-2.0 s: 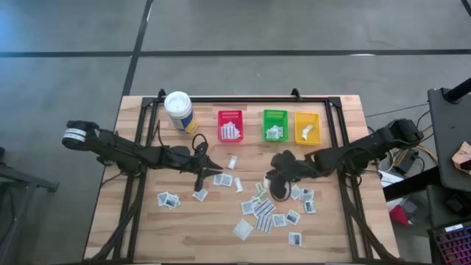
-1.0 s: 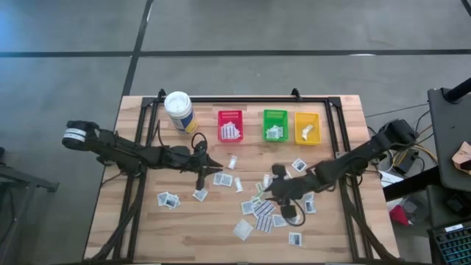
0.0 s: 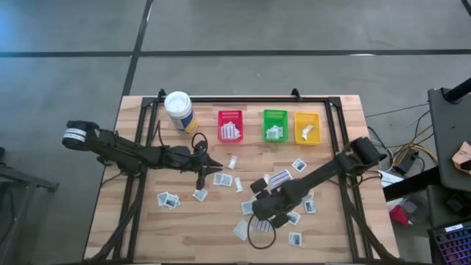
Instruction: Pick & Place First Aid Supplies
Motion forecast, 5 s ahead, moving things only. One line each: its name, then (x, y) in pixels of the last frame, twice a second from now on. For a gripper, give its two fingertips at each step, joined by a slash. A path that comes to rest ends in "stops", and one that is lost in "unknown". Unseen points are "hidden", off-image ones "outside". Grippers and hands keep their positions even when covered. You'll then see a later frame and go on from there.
robot's right gripper: (262, 208)/(259, 204) (263, 208)/(261, 204) (263, 206)/(263, 205) (266, 203)/(266, 203) (271, 196)/(271, 196) (271, 174)/(271, 173) (277, 151)/(277, 151) (286, 130)/(286, 130) (296, 128)/(296, 128) (298, 132)/(298, 132) (304, 139)/(304, 139)

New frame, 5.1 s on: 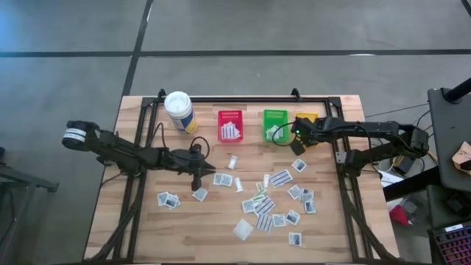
robot's left gripper: (215, 168)/(215, 171) (218, 167)/(218, 170) (217, 167)/(218, 170) (217, 168)/(217, 171) (214, 180)/(214, 182) (215, 184)/(215, 187) (224, 185)/(224, 188) (224, 180)/(224, 183) stops
robot's right gripper: (305, 140)/(305, 140) (303, 138)/(303, 138) (301, 137)/(304, 135) (291, 142)/(295, 140) (267, 159)/(268, 158) (259, 162)/(260, 160) (244, 171)/(245, 169) (236, 177)/(237, 176) (229, 180)/(230, 178) (231, 176)/(234, 173) (231, 177)/(234, 174)

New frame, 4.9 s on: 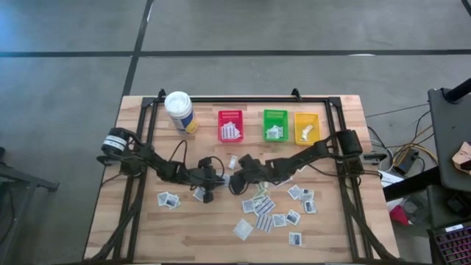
square wipe packet: (227, 180) (230, 180) (233, 181) (233, 180) (233, 178) (240, 169) (249, 158) (263, 141) (277, 124) (277, 128) (276, 131)
robot's right gripper: (230, 177)/(234, 174) (233, 181)/(236, 179) (234, 182)/(235, 181) (234, 181)/(234, 181) (234, 180)/(234, 180) (241, 170)/(241, 170) (252, 158)/(252, 158) (263, 141)/(263, 141) (278, 126)/(278, 125) (280, 127)/(280, 127) (279, 130)/(279, 130)

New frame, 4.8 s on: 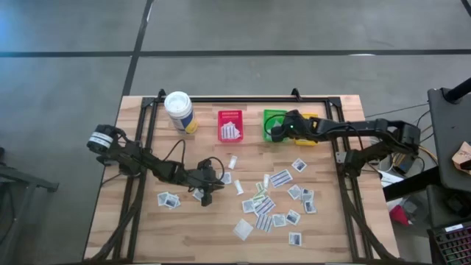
robot's right gripper: (279, 130)/(279, 129) (278, 131)/(278, 131) (278, 127)/(281, 126) (268, 145)/(270, 144) (268, 171)/(269, 169) (271, 190)/(272, 187) (271, 200)/(271, 197) (274, 196)/(273, 192) (275, 194)/(275, 189) (274, 202)/(272, 196) (266, 207)/(265, 203)

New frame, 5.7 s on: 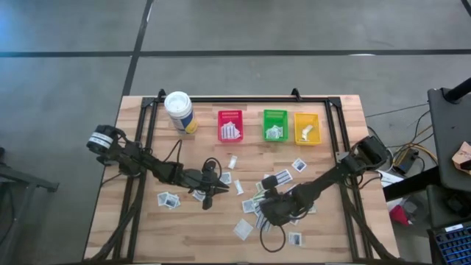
robot's left gripper: (228, 187)/(228, 191) (229, 187)/(228, 190) (229, 187)/(228, 190) (229, 187)/(228, 190) (227, 187)/(227, 190) (220, 177)/(220, 180) (216, 166)/(217, 169) (217, 160)/(217, 163) (215, 160)/(215, 163) (207, 174)/(207, 177) (203, 183)/(203, 186)
robot's right gripper: (265, 201)/(263, 198) (264, 199)/(264, 196) (263, 198)/(262, 196) (262, 197)/(262, 197) (267, 193)/(267, 193) (275, 174)/(275, 174) (287, 150)/(287, 150) (301, 136)/(301, 136) (306, 138)/(306, 138) stops

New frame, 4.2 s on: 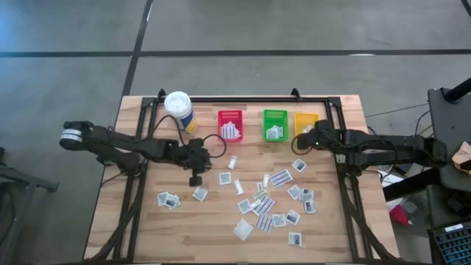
square wipe packet: (200, 194) (200, 194) (200, 194) (200, 194) (200, 194) (200, 194) (203, 191) (209, 188) (214, 184) stops
robot's left gripper: (211, 165)/(211, 168) (206, 178)/(206, 181) (199, 186)/(199, 189) (196, 192)/(195, 195) (197, 194)/(197, 197) (196, 197)/(195, 200) (199, 193)/(199, 196) (203, 190)/(203, 193) (209, 187)/(209, 190) stops
robot's right gripper: (308, 136)/(308, 136) (309, 138)/(309, 138) (308, 138)/(309, 138) (301, 133)/(305, 132) (283, 146)/(285, 145) (271, 153)/(272, 152) (258, 160)/(260, 158) (247, 165)/(249, 164) (239, 169)/(240, 167) (229, 176)/(230, 174) (223, 179)/(225, 175)

